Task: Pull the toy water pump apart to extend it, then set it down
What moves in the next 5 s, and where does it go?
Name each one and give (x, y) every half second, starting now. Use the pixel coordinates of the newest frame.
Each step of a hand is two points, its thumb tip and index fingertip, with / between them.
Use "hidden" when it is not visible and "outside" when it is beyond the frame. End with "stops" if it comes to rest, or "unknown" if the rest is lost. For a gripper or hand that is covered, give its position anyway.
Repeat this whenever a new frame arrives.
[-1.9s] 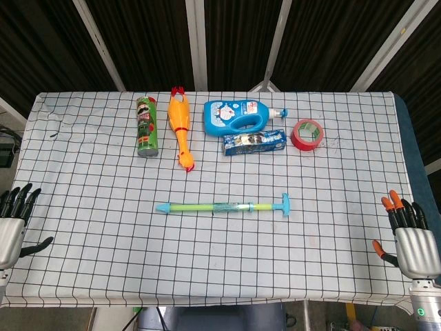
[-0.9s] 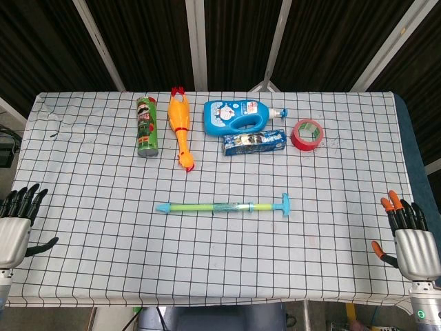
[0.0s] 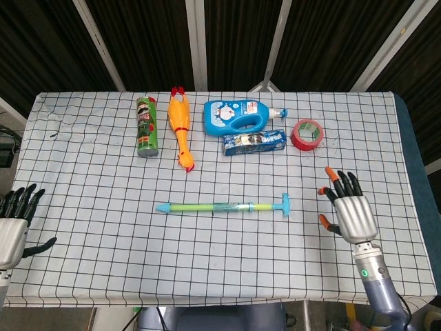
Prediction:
green and blue toy water pump: (223, 207) (223, 207) (223, 207) (223, 207) (223, 207) (224, 206) (229, 201) (239, 193) (244, 191) (249, 191) (250, 192)
left robot hand: (56, 239)/(44, 190) (56, 239)/(45, 190) (58, 239)/(45, 189) (58, 238)/(46, 189) (59, 238)/(46, 189) (59, 238)/(46, 189) (60, 238)/(48, 189) (73, 226)/(63, 181) (104, 207)/(103, 173) (143, 203)/(145, 178) (166, 199)/(167, 180)
right robot hand: (320, 216)/(319, 192) (280, 221)/(277, 200) (273, 220)/(270, 200) (271, 216)/(269, 201) (273, 213)/(271, 202) (275, 211)/(273, 201) (279, 204)/(278, 195) (286, 197)/(285, 187) (291, 196)/(290, 186) (296, 196)/(295, 186) (297, 197)/(296, 188)

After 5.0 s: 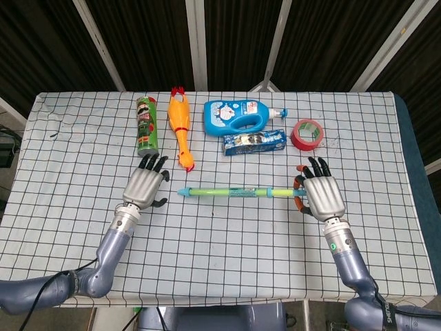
green and blue toy water pump: (250, 192) (250, 193) (252, 192) (253, 192) (251, 192) (246, 193) (242, 193) (239, 192) (234, 193) stops
left robot hand: (166, 199)/(167, 180) (183, 203)/(184, 185) (190, 203)/(191, 186) (191, 199)/(191, 186) (186, 196)/(186, 185) (176, 195)/(175, 184) (166, 197)/(164, 185) (151, 195)/(149, 183) (137, 194)/(136, 182) (131, 194)/(130, 182) (127, 194)/(126, 181)
right robot hand: (297, 197)/(296, 188) (298, 198)/(297, 188) (299, 197)/(298, 188) (300, 197)/(299, 188) (301, 198)/(300, 189) (301, 199)/(301, 190) (306, 198)/(306, 189) (316, 199)/(316, 190) (321, 201)/(320, 192) (326, 201)/(326, 192) (332, 200)/(332, 191)

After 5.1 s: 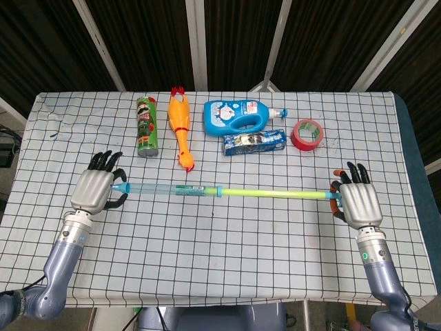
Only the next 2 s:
green and blue toy water pump: (234, 192) (234, 193) (233, 211) (230, 227) (229, 230)
left robot hand: (126, 194)/(125, 181) (125, 195)/(124, 183) (130, 211)/(133, 173) (126, 220)/(128, 174) (93, 241)/(90, 192)
right robot hand: (333, 200)/(333, 191) (335, 201)/(335, 192) (336, 208)/(330, 174) (341, 216)/(335, 180) (368, 234)/(372, 193)

